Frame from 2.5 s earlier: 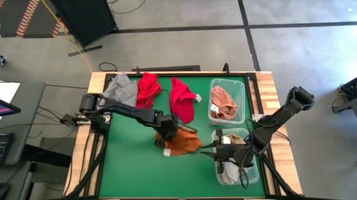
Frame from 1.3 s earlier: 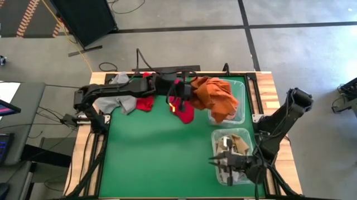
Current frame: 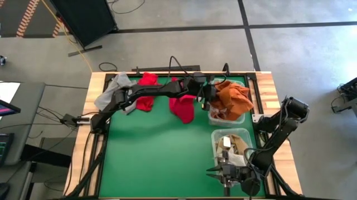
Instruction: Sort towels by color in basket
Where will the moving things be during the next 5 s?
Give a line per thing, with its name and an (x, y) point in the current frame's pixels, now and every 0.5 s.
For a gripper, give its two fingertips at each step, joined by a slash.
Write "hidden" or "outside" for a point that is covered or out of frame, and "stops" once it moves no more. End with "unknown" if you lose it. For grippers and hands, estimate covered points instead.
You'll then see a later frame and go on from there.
robot's left gripper: (223, 95)/(222, 97) (222, 93)/(221, 101) (223, 95)/(222, 103) (214, 93)/(212, 102) (186, 107)/(182, 114) (172, 130)/(168, 136) (166, 144)/(162, 151) (164, 149)/(160, 156) (165, 148)/(160, 155) (168, 141)/(164, 148) (164, 127)/(162, 135)
robot's right gripper: (207, 176)/(207, 172) (217, 156)/(219, 152) (218, 130)/(221, 126) (224, 112)/(226, 110) (230, 97)/(233, 96) (223, 99)/(225, 96) (218, 103)/(220, 101) (215, 109)/(216, 107) (224, 107)/(225, 105) (223, 104)/(225, 101) (214, 110)/(215, 106)

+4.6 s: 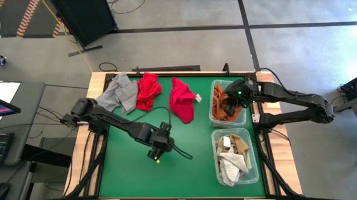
crimson towel: (182, 101) (182, 101) (182, 101) (182, 101) (182, 101) (182, 101) (182, 101) (184, 106) (193, 104) (218, 95) (228, 106)
robot's left gripper: (168, 138)/(165, 146) (162, 123)/(160, 131) (149, 112)/(149, 121) (147, 115)/(148, 123) (147, 118)/(148, 126) stops
robot's right gripper: (222, 104)/(224, 101) (211, 114)/(212, 110) (198, 127)/(198, 117) (185, 116)/(187, 106) (179, 105)/(182, 96) (177, 105)/(182, 95) (181, 109)/(184, 102) (181, 110)/(181, 110) (185, 106)/(185, 105) (214, 93)/(214, 92) (228, 101)/(229, 100)

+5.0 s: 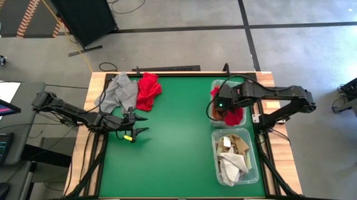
robot's right gripper: (228, 101)/(229, 100) (228, 98)/(229, 97) (225, 106)/(226, 105) (223, 109)/(226, 107) (219, 107)/(225, 101) (221, 104)/(226, 98) (225, 104)/(228, 100) (227, 107)/(227, 107) (227, 111)/(227, 111) (224, 106)/(225, 105) (220, 105)/(220, 104)

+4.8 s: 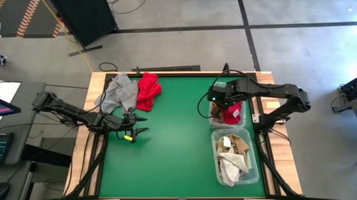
bright red towel: (148, 91) (148, 91) (148, 91) (148, 91) (152, 95) (161, 103) (169, 115) (176, 138) stops
gray towel: (119, 94) (119, 94) (119, 94) (119, 94) (123, 96) (131, 101) (139, 108) (150, 121) (150, 123) stops
robot's left gripper: (148, 120)/(149, 128) (148, 119)/(149, 127) (143, 102)/(147, 109) (145, 98)/(147, 106) (149, 98)/(151, 107) (155, 109)/(155, 109) (169, 130)/(169, 130) (171, 148)/(171, 148) (170, 133)/(170, 133) stops
robot's right gripper: (220, 104)/(220, 104) (219, 105)/(220, 104) (200, 111)/(201, 108) (193, 120)/(195, 112) (190, 125)/(192, 116) (190, 127)/(192, 118) (192, 129)/(193, 120) (193, 136)/(194, 127) (187, 146)/(186, 137) (179, 143)/(179, 132) (178, 141)/(179, 128)

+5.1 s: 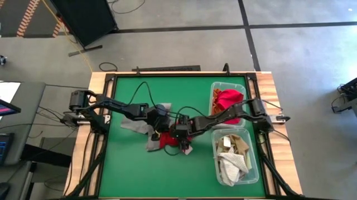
bright red towel: (176, 137) (178, 137) (178, 136) (184, 134) (191, 115) (211, 111) (226, 107) stops
robot's left gripper: (170, 132)/(170, 132) (170, 131)/(170, 133) (159, 123)/(158, 130) (150, 123)/(150, 129) (147, 123)/(147, 128) (147, 121)/(147, 126) (150, 120)/(150, 125) stops
robot's right gripper: (177, 140)/(178, 127) (177, 138)/(178, 130) (180, 135)/(180, 134) (183, 133)/(183, 132) (195, 111)/(196, 110) (223, 103)/(224, 103) (225, 110)/(226, 109) (223, 112)/(225, 110) (223, 109)/(230, 105) (225, 106)/(231, 102) (223, 102)/(228, 99)

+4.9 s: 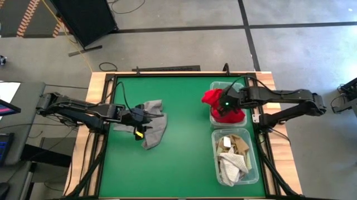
gray towel: (145, 122) (145, 122) (145, 122) (145, 122) (145, 122) (145, 122) (145, 122) (146, 123) (150, 123) (157, 127) (165, 135)
robot's left gripper: (152, 121)/(152, 127) (152, 122)/(152, 127) (152, 122)/(152, 127) (151, 122)/(152, 127) (151, 122)/(152, 127) (150, 122)/(150, 128) (145, 119)/(146, 128) (143, 117)/(146, 127) (146, 120)/(148, 128) (153, 128)/(153, 129) (169, 136)/(169, 136)
robot's right gripper: (223, 103)/(228, 99) (228, 104)/(231, 102) (228, 107)/(231, 106) (227, 108)/(230, 106) (225, 106)/(232, 101) (220, 104)/(227, 98) (208, 108)/(213, 100) (197, 118)/(199, 109) (186, 125)/(188, 115) (184, 133)/(185, 123) (179, 139)/(179, 129)

